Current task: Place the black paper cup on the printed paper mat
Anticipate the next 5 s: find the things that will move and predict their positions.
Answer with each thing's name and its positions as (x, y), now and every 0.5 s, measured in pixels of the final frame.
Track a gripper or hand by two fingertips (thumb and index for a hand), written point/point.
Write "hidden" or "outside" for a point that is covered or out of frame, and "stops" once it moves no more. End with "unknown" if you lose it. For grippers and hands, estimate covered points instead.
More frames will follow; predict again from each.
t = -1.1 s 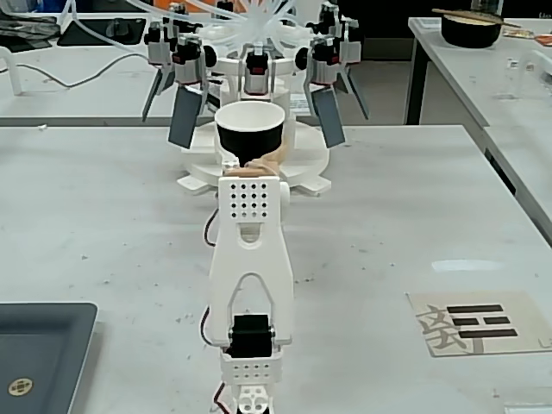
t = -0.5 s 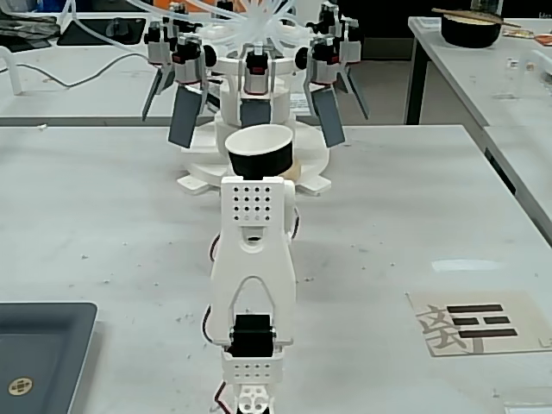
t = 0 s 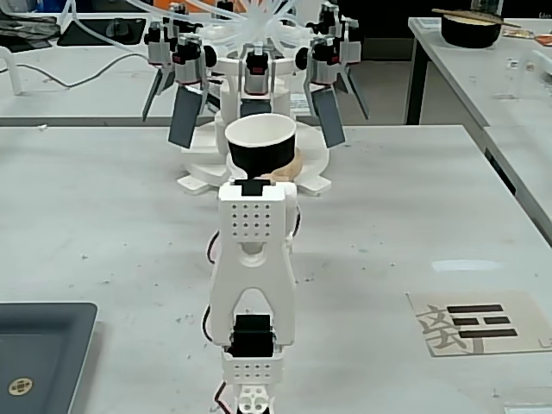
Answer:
black paper cup: (261, 161) (263, 179) (280, 196) (315, 211) (375, 229) (428, 257) (474, 263) (490, 272) (497, 279) stops
gripper: (269, 162)/(267, 162) (268, 180)/(266, 180) (283, 199)/(280, 198) (327, 215)/(319, 213) (382, 232)/(373, 229) (434, 253)/(427, 249) (479, 259)/(474, 256) (496, 264)/(492, 261) (498, 273)/(494, 270) (509, 280)/(489, 265) (504, 296)/(462, 260)

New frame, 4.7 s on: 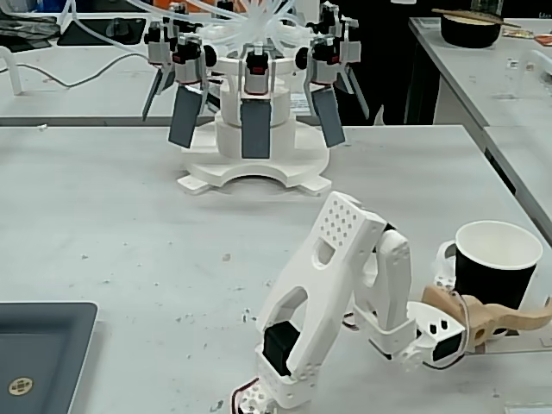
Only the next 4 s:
human hand: outside outside outside outside outside outside outside (424, 1)/(441, 8) (435, 1)/(452, 7)
gripper: (514, 294)/(480, 266) (496, 290)/(452, 253) (470, 271)/(434, 241) (406, 202)/(396, 198) (323, 176)/(319, 175) (292, 170)/(288, 170) (267, 161)/(263, 160) (266, 144)/(261, 144) (266, 149)/(262, 148)

